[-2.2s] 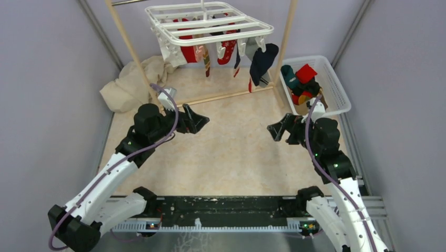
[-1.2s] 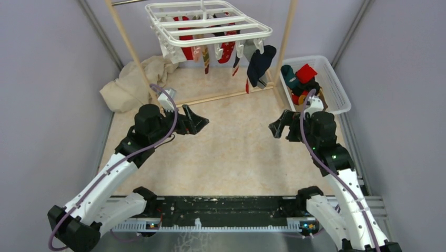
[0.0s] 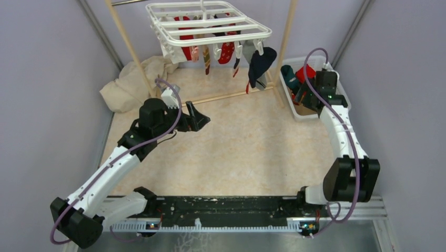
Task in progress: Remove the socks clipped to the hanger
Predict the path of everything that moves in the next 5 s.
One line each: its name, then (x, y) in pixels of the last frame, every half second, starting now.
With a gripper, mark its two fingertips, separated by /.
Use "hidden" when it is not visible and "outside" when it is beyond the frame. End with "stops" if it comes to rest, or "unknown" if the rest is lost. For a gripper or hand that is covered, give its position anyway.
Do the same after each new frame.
white plastic basket: (314, 86) (314, 86) (314, 86) (318, 92) (324, 106) (304, 117) (283, 124) (261, 127) (248, 122) (244, 121) (243, 121)
robot's left gripper: (194, 118)/(209, 119) (195, 120)/(210, 120) (195, 121)/(210, 122) (196, 123)/(211, 124) (196, 125)/(211, 126) (194, 127)/(208, 128) (192, 130)/(207, 130) (191, 131)/(206, 131) (190, 132)/(205, 132) stops
robot's right gripper: (298, 99)/(313, 106) (293, 98)/(306, 104) (279, 105)/(293, 110) (292, 104)/(293, 104) (298, 110)/(300, 111) (279, 124)/(281, 124) (261, 143)/(264, 143) (240, 146)/(242, 145) (225, 140)/(227, 139) (215, 135)/(226, 130) (233, 142)/(250, 137)

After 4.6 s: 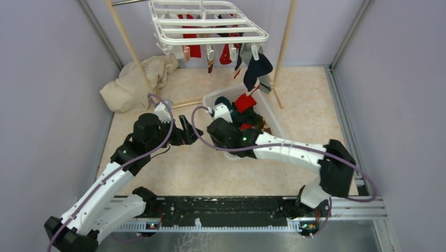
navy sock with red toe: (256, 72) (255, 72) (254, 72) (254, 71) (254, 71) (256, 71) (257, 69) (258, 68) (258, 68) (246, 78) (234, 88)
grey sock: (256, 70) (253, 71) (255, 73) (253, 71) (252, 70) (251, 68) (252, 67) (252, 66) (253, 65) (249, 70) (246, 74)
navy sock with red toe: (238, 58) (239, 59) (239, 58) (239, 57) (238, 57) (238, 57) (239, 57) (239, 57) (239, 57) (235, 53) (232, 49)
robot's left gripper: (188, 132)/(202, 132) (189, 138)/(203, 138) (189, 140)/(203, 139) (191, 137)/(205, 136) (207, 132)/(222, 133) (205, 126)/(221, 127) (199, 128)/(216, 130) (197, 129)/(214, 131) (197, 129)/(214, 131) (197, 130)/(213, 132) (189, 130)/(206, 131)
robot's right gripper: (218, 138)/(230, 133) (235, 147)/(251, 141) (235, 151)/(251, 146) (234, 155)/(249, 150) (237, 152)/(253, 148) (233, 143)/(250, 137) (246, 115)/(267, 112) (247, 94)/(266, 92) (246, 84)/(250, 84) (245, 87)/(245, 87) (226, 104)/(226, 104)

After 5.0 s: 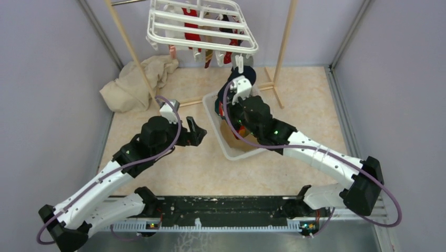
navy sock with red toe: (233, 88) (215, 87) (197, 88) (179, 89) (204, 87) (229, 82) (248, 76) (256, 68) (258, 63) (250, 69) (222, 88)
grey sock: (245, 74) (237, 83) (231, 88) (226, 94) (232, 86) (240, 79) (246, 70) (251, 56) (250, 56) (244, 63) (231, 81)
navy sock with red toe: (231, 49) (245, 57) (246, 62) (244, 65) (246, 61) (243, 54) (234, 47) (233, 50) (232, 49) (234, 49) (239, 54)
red patterned Christmas sock: (232, 46) (251, 42) (254, 44) (254, 47) (253, 44) (249, 41) (238, 43) (226, 42) (224, 44) (230, 42) (247, 39)
navy sock with yellow buckle: (226, 28) (238, 32) (241, 35) (241, 36) (239, 35) (236, 31) (228, 29) (216, 30) (210, 32) (214, 32) (234, 32)
tan sock with brown heel: (209, 46) (223, 41) (228, 41) (231, 42) (227, 41) (223, 43) (216, 53) (202, 53) (199, 57) (202, 56) (215, 44)
robot's left gripper: (188, 130)/(206, 131) (179, 133)/(198, 133) (172, 135)/(192, 134) (161, 138)/(181, 133) (167, 140)/(187, 139) (171, 139)/(191, 138) (173, 137)/(193, 136) (175, 136)/(195, 136) (178, 135)/(198, 135) (187, 133)/(206, 135) (202, 121)/(218, 127)
robot's right gripper: (223, 105)/(223, 105) (200, 106)/(201, 106) (182, 106)/(182, 106) (168, 106)/(169, 104) (181, 121)/(199, 107) (247, 93)/(268, 90) (256, 83)/(272, 85) (240, 76)/(252, 74) (251, 77)/(251, 77) (234, 92)/(235, 92) (213, 117)/(213, 117)

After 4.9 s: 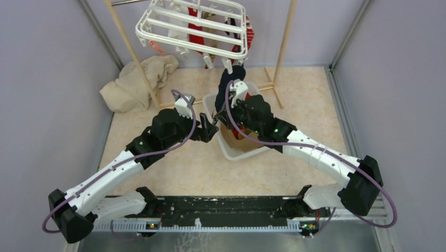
navy sock with red toe: (228, 88) (180, 82) (165, 75) (185, 80) (201, 86) (193, 86) (181, 84) (170, 79) (157, 75) (150, 69) (140, 59)
grey sock: (236, 81) (198, 87) (191, 89) (194, 93) (196, 95) (191, 94) (186, 93) (188, 90) (179, 88) (173, 82) (162, 77)
navy sock with red toe: (238, 51) (245, 75) (227, 78) (234, 72) (239, 67) (239, 67) (236, 70) (217, 81) (204, 90) (192, 91) (186, 90)
red patterned Christmas sock: (245, 36) (262, 61) (250, 69) (251, 58) (250, 48) (252, 51) (249, 57) (245, 64) (247, 71) (243, 74) (235, 80)
navy sock with yellow buckle: (231, 29) (255, 51) (252, 57) (246, 47) (240, 38) (243, 43) (250, 49) (253, 56) (249, 64) (246, 71) (245, 74)
tan sock with brown heel: (211, 45) (244, 40) (242, 43) (235, 41) (228, 38) (232, 38) (240, 38) (241, 40) (237, 46) (238, 50) (238, 51)
robot's left gripper: (201, 123)/(218, 128) (196, 123)/(213, 130) (193, 120)/(193, 121) (184, 116)/(184, 116) (177, 114)/(177, 114) (172, 116)/(172, 116) (168, 118)/(168, 118) (164, 120)/(174, 118) (174, 121)/(193, 121) (182, 118)/(200, 120) (189, 117)/(189, 117)
robot's right gripper: (217, 115)/(217, 114) (199, 120)/(199, 120) (194, 123)/(194, 122) (201, 125)/(212, 117) (249, 88)/(262, 87) (248, 82)/(258, 81) (237, 72)/(245, 68) (217, 85)/(217, 85) (196, 103)/(196, 103) (183, 103)/(183, 103) (181, 107)/(181, 107)

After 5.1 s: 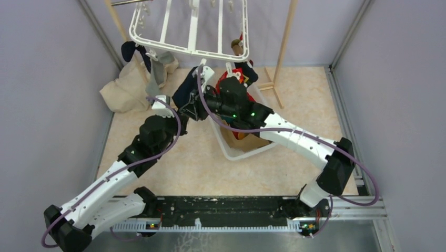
white clip hanger: (191, 24) (196, 23) (195, 23) (194, 24) (193, 24) (193, 24) (195, 25) (198, 28) (204, 28) stops
navy sock with red toe: (136, 56) (151, 67) (150, 66) (150, 67) (143, 62) (147, 66) (147, 58) (147, 46) (161, 30) (168, 18) (155, 28)
grey sock: (157, 77) (178, 83) (172, 83) (173, 83) (167, 81) (171, 79) (166, 74) (159, 69) (159, 52) (167, 33) (160, 56)
navy sock with red toe: (185, 90) (189, 86) (184, 84) (181, 83) (182, 84) (202, 84) (197, 81) (183, 76) (175, 70) (172, 71) (179, 68)
red patterned Christmas sock: (230, 84) (238, 73) (237, 77) (239, 80) (234, 82) (230, 84) (214, 90) (195, 98) (188, 86) (180, 86) (191, 89)
navy sock with yellow buckle: (246, 74) (247, 72) (251, 70) (253, 69) (250, 68) (245, 74) (222, 82) (193, 90) (175, 91) (185, 98) (196, 99)
tan sock with brown heel: (238, 52) (242, 46) (242, 47) (241, 47) (240, 49) (240, 50) (239, 61) (236, 75) (224, 95) (220, 99) (227, 96)
robot's left gripper: (187, 116)/(187, 116) (178, 113)/(178, 113) (167, 106)/(167, 106) (168, 106)/(168, 106) (168, 106)/(168, 106) (169, 107)/(181, 105) (173, 106)/(188, 105) (171, 106)/(186, 105) (162, 111)/(179, 109) (166, 114)/(181, 111) (170, 112)/(185, 110)
robot's right gripper: (180, 110)/(183, 106) (222, 88)/(232, 83) (263, 78)/(275, 78) (245, 76)/(251, 75) (246, 75)/(246, 75) (240, 85)/(240, 85) (223, 88)/(223, 88) (190, 85)/(190, 85) (168, 84)/(168, 84) (185, 107)/(195, 97) (257, 74)/(271, 71)

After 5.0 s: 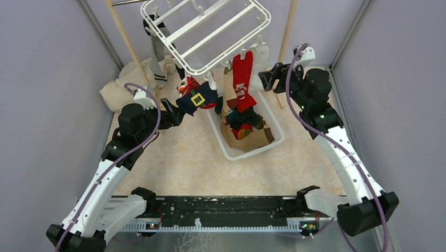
white clip hanger: (205, 30) (201, 30) (198, 29) (193, 30) (200, 30) (202, 30) stops
navy sock with red toe: (154, 29) (149, 35) (144, 42) (137, 28) (150, 25) (160, 24) (157, 25) (154, 28) (151, 27) (169, 33) (158, 31)
grey sock: (159, 58) (159, 64) (158, 71) (155, 57) (161, 53) (156, 47) (162, 49) (158, 53) (160, 49) (166, 48) (162, 52)
navy sock with red toe: (179, 68) (187, 79) (195, 90) (187, 85) (181, 75) (173, 75) (177, 73) (174, 76) stops
red patterned Christmas sock: (192, 90) (203, 91) (213, 92) (201, 94) (191, 96) (185, 90) (185, 92) (185, 95) (188, 88) (182, 89) (185, 90)
navy sock with yellow buckle: (197, 99) (212, 95) (226, 91) (214, 96) (210, 96) (202, 92) (202, 89) (199, 93) (202, 90) (196, 97) (197, 96)
tan sock with brown heel: (228, 96) (230, 87) (233, 79) (227, 89) (228, 89) (223, 94) (219, 103) (216, 99) (212, 106) stops
robot's left gripper: (170, 112)/(185, 110) (170, 113)/(185, 110) (170, 112)/(186, 109) (176, 113)/(191, 112) (178, 114)/(193, 114) (180, 115)/(194, 116) (183, 114)/(198, 118) (191, 111)/(204, 118) (200, 116)/(208, 127) (205, 118)/(212, 129) (209, 118)/(214, 131)
robot's right gripper: (259, 73)/(273, 71) (253, 69)/(260, 67) (228, 74)/(234, 70) (225, 86)/(232, 83) (222, 89)/(229, 85) (218, 95)/(220, 94) (215, 100)/(215, 100) (210, 94)/(210, 94) (210, 103)/(210, 103) stops

